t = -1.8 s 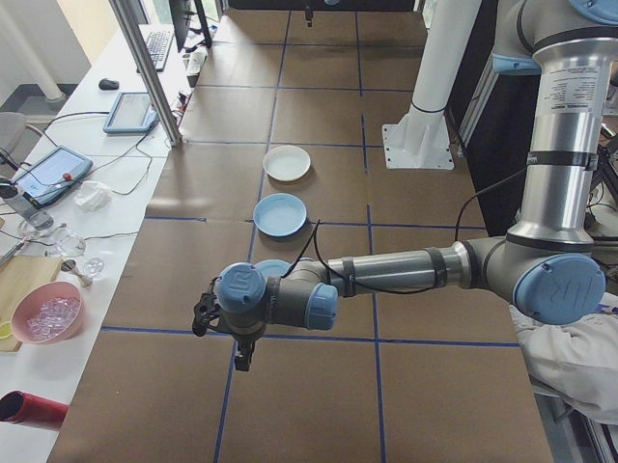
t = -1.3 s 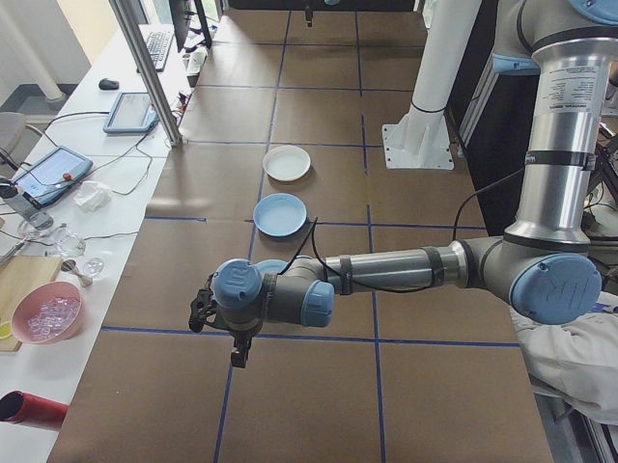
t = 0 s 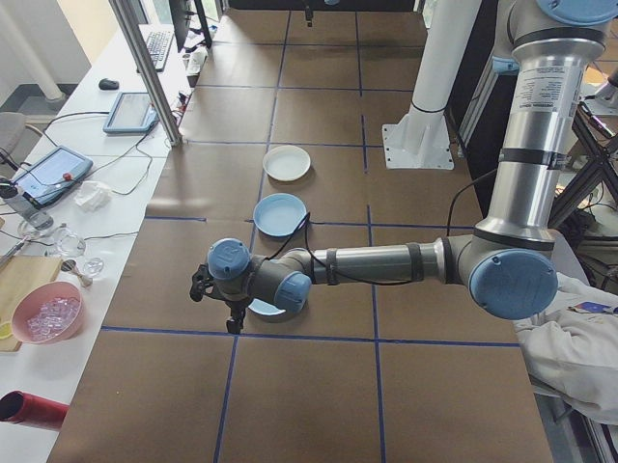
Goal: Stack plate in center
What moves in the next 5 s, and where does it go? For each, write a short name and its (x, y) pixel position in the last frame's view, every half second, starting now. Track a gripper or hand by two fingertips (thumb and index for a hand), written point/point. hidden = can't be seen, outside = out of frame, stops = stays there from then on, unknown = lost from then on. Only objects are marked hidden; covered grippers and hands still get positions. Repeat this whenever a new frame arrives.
light blue plate: (272, 287) (272, 287) (272, 287) (272, 287) (272, 287) (272, 277) (271, 256) (272, 237) (277, 224) (283, 211) (284, 206)
left gripper: (234, 334)/(236, 328) (241, 341)/(243, 335) (251, 340)/(253, 333) (256, 337)/(258, 330) (255, 332)/(257, 326) (253, 319)/(255, 314) (250, 298)/(252, 293) (249, 278)/(251, 274) (255, 264)/(257, 260) (261, 249)/(262, 245) (263, 244)/(264, 240)

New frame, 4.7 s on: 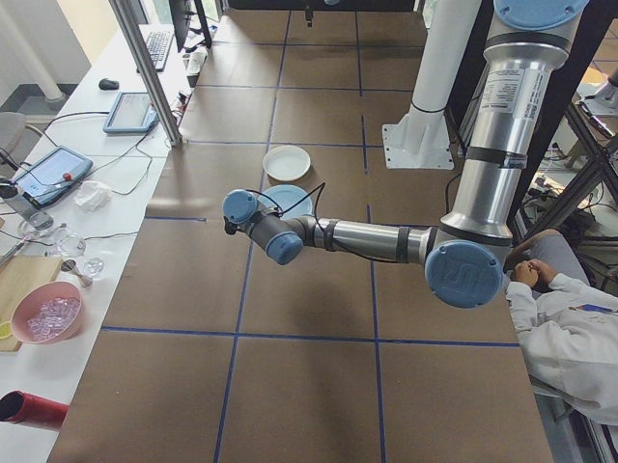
left gripper: (263, 245)/(264, 241) (263, 244)/(264, 240) (264, 242)/(265, 238) (263, 243)/(264, 239) (262, 244)/(263, 240) (260, 240)/(261, 236) (257, 231)/(258, 227) (263, 209)/(264, 205) (272, 183)/(273, 179) stops

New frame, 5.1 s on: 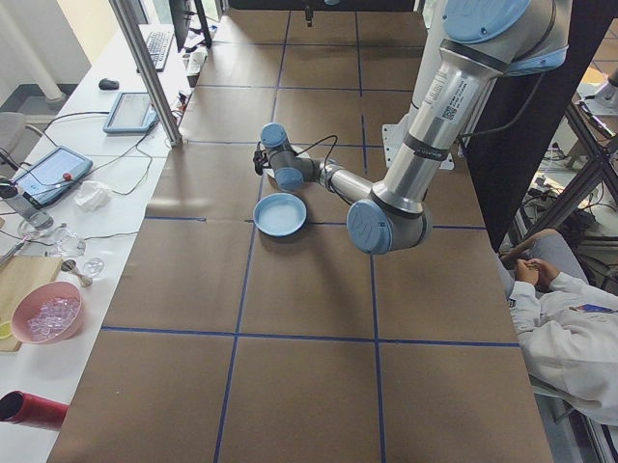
white plate: (287, 163) (287, 163) (287, 163) (279, 169) (271, 174) (271, 183) (274, 194) (276, 204) (278, 209) stops
left gripper: (276, 181)/(277, 177) (276, 182)/(277, 178) (276, 182)/(277, 179) (267, 191)/(268, 187) (258, 199)/(259, 195) (258, 210)/(259, 206) (260, 222)/(261, 218) (263, 234)/(264, 230) (262, 241)/(262, 237) (259, 246)/(259, 241) (255, 257)/(254, 251)
hand on the left: (526, 261)/(534, 266) (528, 260)/(535, 265) (529, 259)/(537, 263) (532, 259)/(540, 263) stops
hand on the right: (531, 260)/(526, 264) (535, 259)/(530, 264) (539, 259)/(534, 263) (542, 260)/(537, 265) (545, 262)/(540, 267) stops

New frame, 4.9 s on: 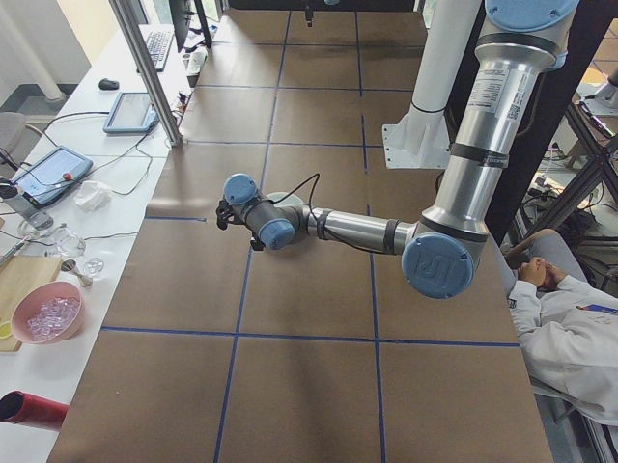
left gripper: (257, 250)/(256, 244) (241, 305)/(245, 299) (225, 359)/(234, 353) (218, 370)/(228, 364) (215, 365)/(225, 360) (212, 362)/(223, 357) (215, 364)/(225, 359) (218, 367)/(227, 361) (220, 369)/(229, 363) (222, 371)/(230, 366) (224, 374)/(232, 368)

